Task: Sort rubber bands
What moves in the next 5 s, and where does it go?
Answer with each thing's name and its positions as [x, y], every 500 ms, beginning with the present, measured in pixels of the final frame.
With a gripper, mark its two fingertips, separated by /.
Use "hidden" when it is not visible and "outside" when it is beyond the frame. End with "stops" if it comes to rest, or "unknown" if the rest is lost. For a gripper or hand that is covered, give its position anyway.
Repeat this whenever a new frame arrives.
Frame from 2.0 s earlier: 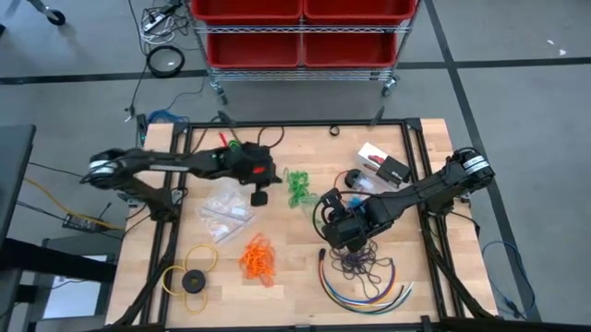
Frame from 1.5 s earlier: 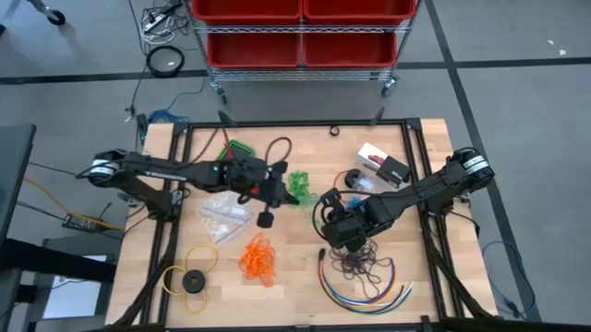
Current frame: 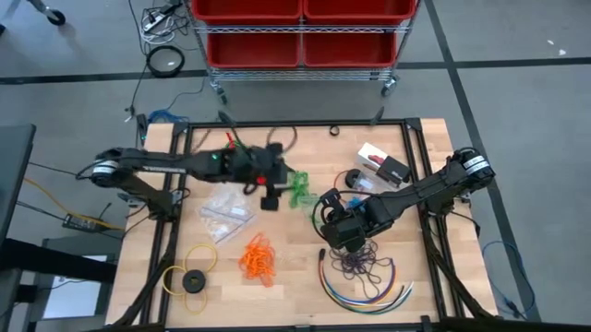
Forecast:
robot's left gripper: [296, 173]/[295, 187] [285, 169]/[285, 181] [288, 176]/[290, 185] [290, 182]/[290, 182] [288, 173]/[288, 173] [291, 174]/[292, 179] [293, 174]/[293, 175] [294, 169]/[296, 176] [294, 170]/[296, 176] [295, 175]/[295, 176] [289, 177]/[289, 178]

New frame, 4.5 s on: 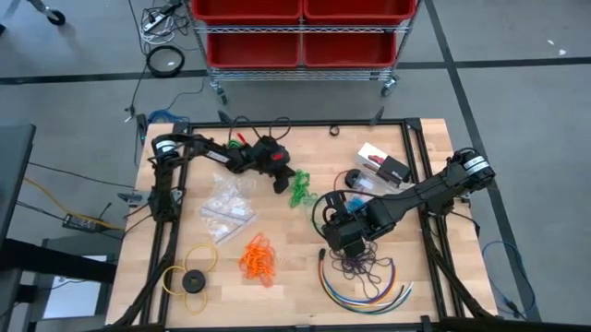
robot's left gripper: [295, 175]/[295, 176] [289, 177]/[289, 178] [288, 182]/[288, 190] [290, 188]/[290, 190] [282, 184]/[282, 184] [293, 194]/[293, 194] [309, 206]/[309, 206] [311, 207]/[307, 217] [299, 183]/[296, 196] [285, 194]/[284, 205] [293, 197]/[293, 207]

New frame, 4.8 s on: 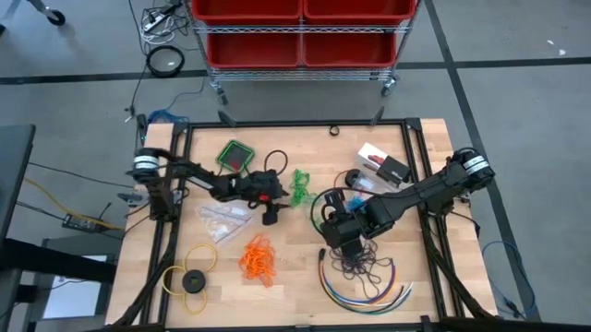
robot's left gripper: [289, 195]/[290, 206] [291, 201]/[291, 202] [285, 185]/[285, 186] [295, 196]/[295, 196] [300, 187]/[300, 187] [283, 181]/[283, 183] [284, 184]/[285, 188] [285, 185]/[285, 193] [283, 188]/[283, 189] [282, 183]/[282, 183] [297, 200]/[297, 201]

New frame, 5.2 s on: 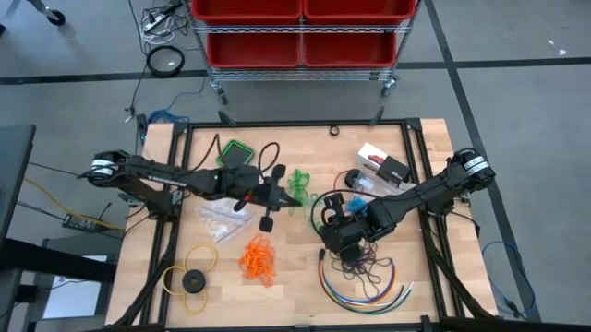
robot's left gripper: [301, 205]/[301, 205] [308, 211]/[308, 211] [308, 209]/[306, 218] [302, 199]/[300, 212] [294, 182]/[294, 195] [281, 178]/[283, 190] [284, 182]/[287, 193] [285, 186]/[287, 197] [287, 188]/[289, 197] [286, 188]/[288, 195] [287, 194]/[287, 194]

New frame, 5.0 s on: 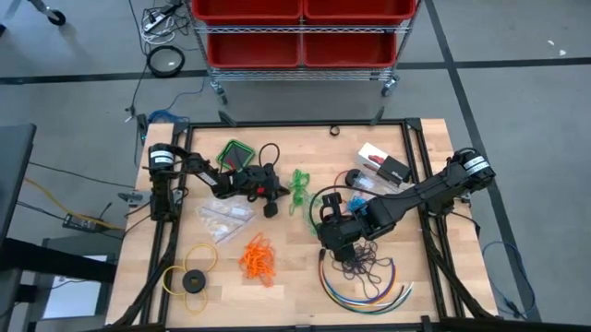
robot's left gripper: [287, 194]/[287, 194] [290, 213]/[290, 213] [300, 226]/[300, 226] [309, 214]/[309, 214] [312, 207]/[309, 219] [299, 197]/[296, 212] [284, 186]/[284, 200] [287, 179]/[290, 191] [286, 180]/[289, 191] [288, 181]/[291, 192] [291, 189]/[291, 190]

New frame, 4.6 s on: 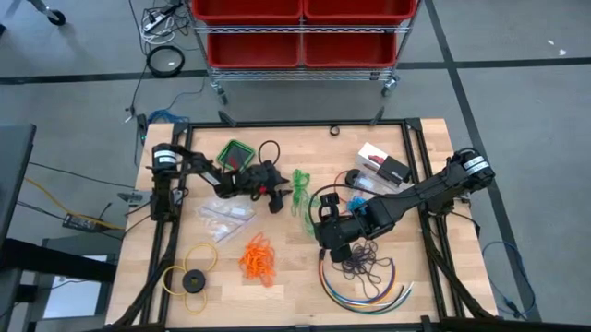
robot's left gripper: [289, 182]/[291, 192] [291, 190]/[291, 190] [293, 196]/[293, 196] [284, 182]/[284, 182] [294, 190]/[294, 190] [299, 209]/[299, 209] [302, 210]/[302, 211] [302, 203]/[300, 214] [292, 183]/[293, 197] [283, 185]/[284, 197] [288, 192]/[289, 202]

